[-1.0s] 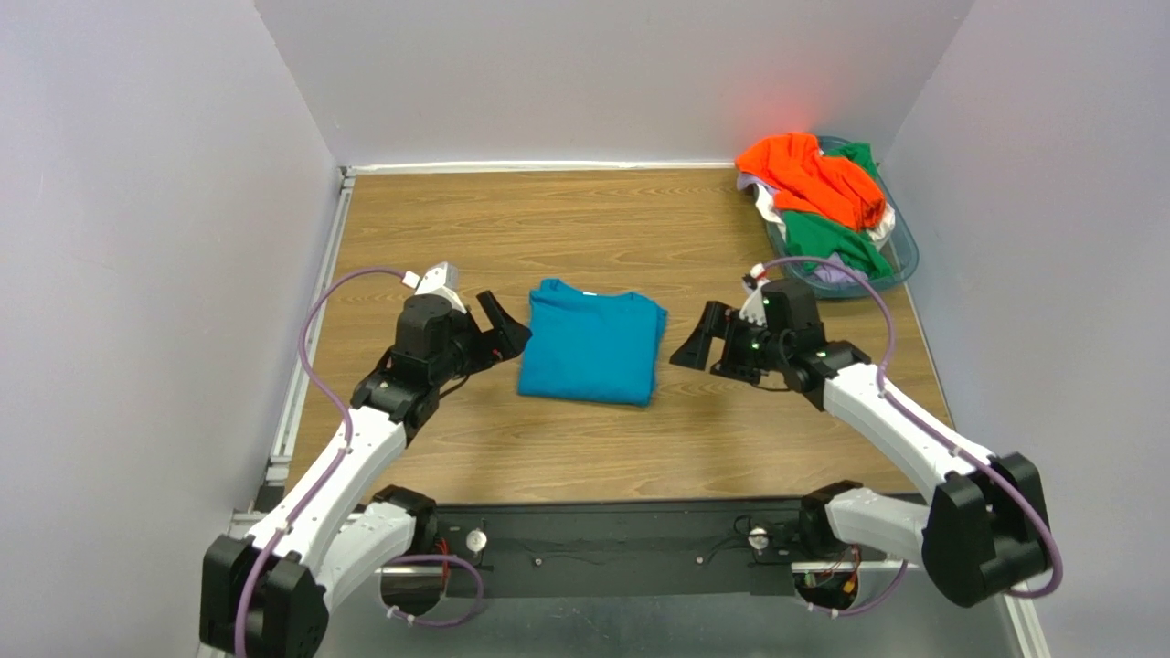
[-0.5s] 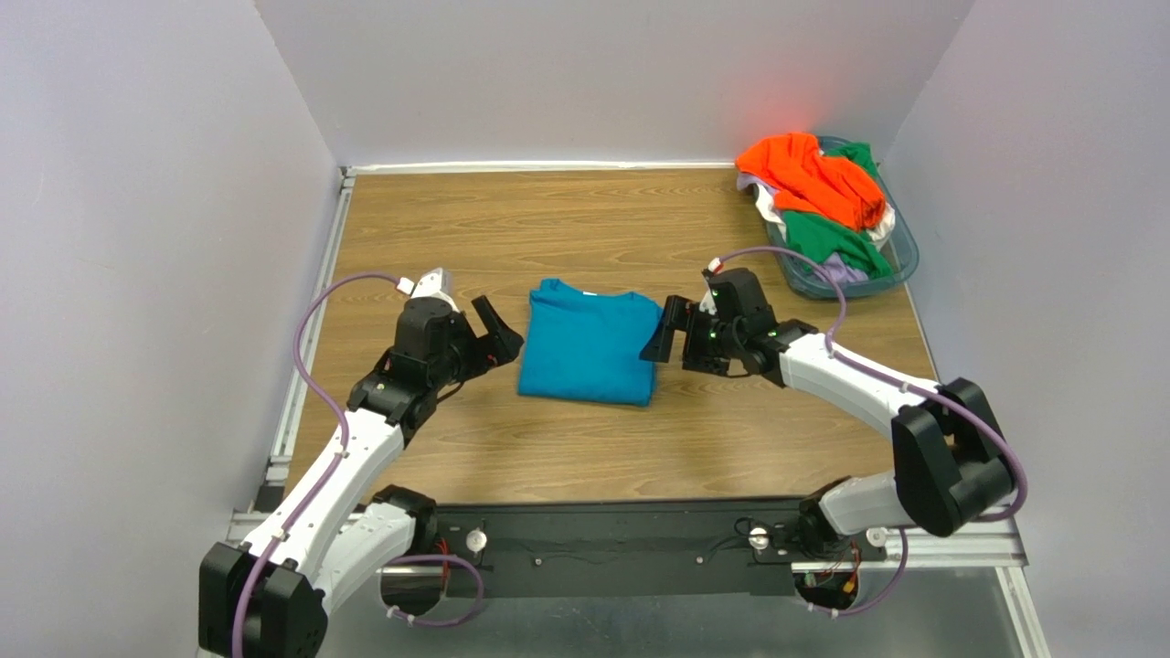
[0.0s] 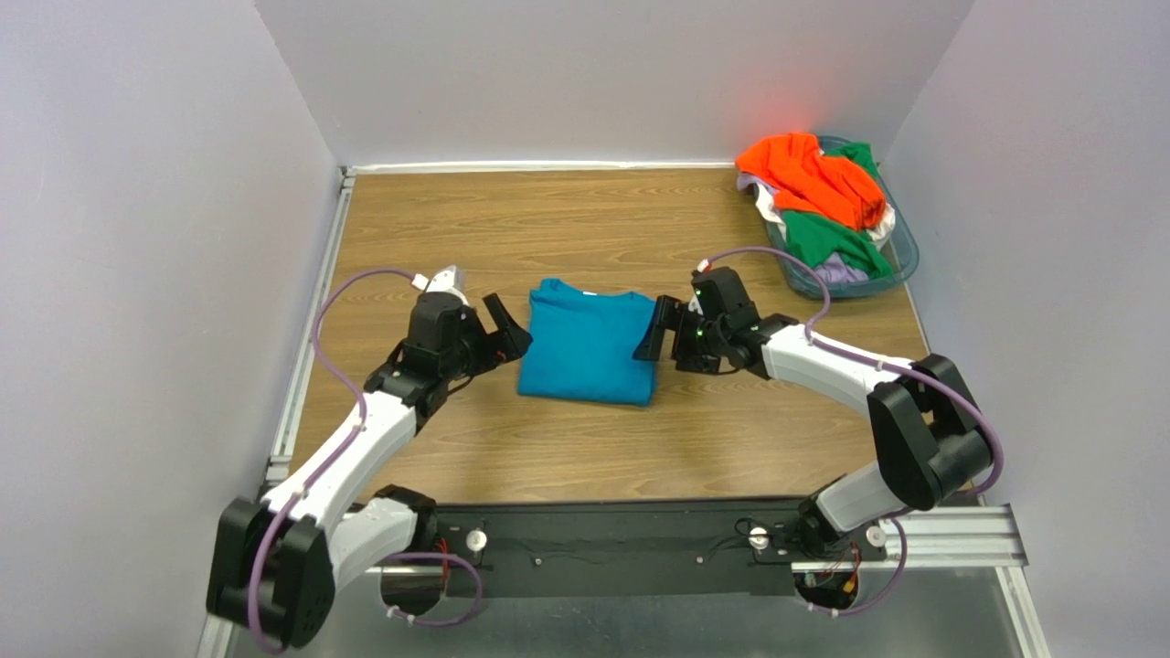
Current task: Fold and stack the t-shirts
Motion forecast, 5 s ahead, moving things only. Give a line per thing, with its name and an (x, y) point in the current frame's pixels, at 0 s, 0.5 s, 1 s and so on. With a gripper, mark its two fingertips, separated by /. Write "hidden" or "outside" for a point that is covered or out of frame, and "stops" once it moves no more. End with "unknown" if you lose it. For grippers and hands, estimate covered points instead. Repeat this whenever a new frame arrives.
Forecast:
folded teal t-shirt: (590, 344) (590, 344) (589, 343) (563, 339) (490, 330) (443, 322) (395, 320) (374, 317) stops
left gripper: (490, 294)/(530, 340) (514, 298)/(541, 349) (521, 303)/(541, 349) (510, 323)/(517, 339) (452, 318)/(457, 330) (404, 310)/(408, 323) (351, 302)/(358, 316) (298, 277)/(331, 305) (273, 267)/(317, 296) (437, 218)/(485, 271) (514, 276)/(548, 331)
right gripper: (662, 296)/(634, 356) (662, 292)/(633, 353) (662, 289)/(633, 349) (668, 289)/(639, 347) (684, 285)/(659, 342) (695, 287)/(675, 344) (699, 287)/(680, 344) (701, 289)/(683, 347) (704, 288)/(687, 346) (740, 276)/(716, 336) (762, 296)/(731, 355)

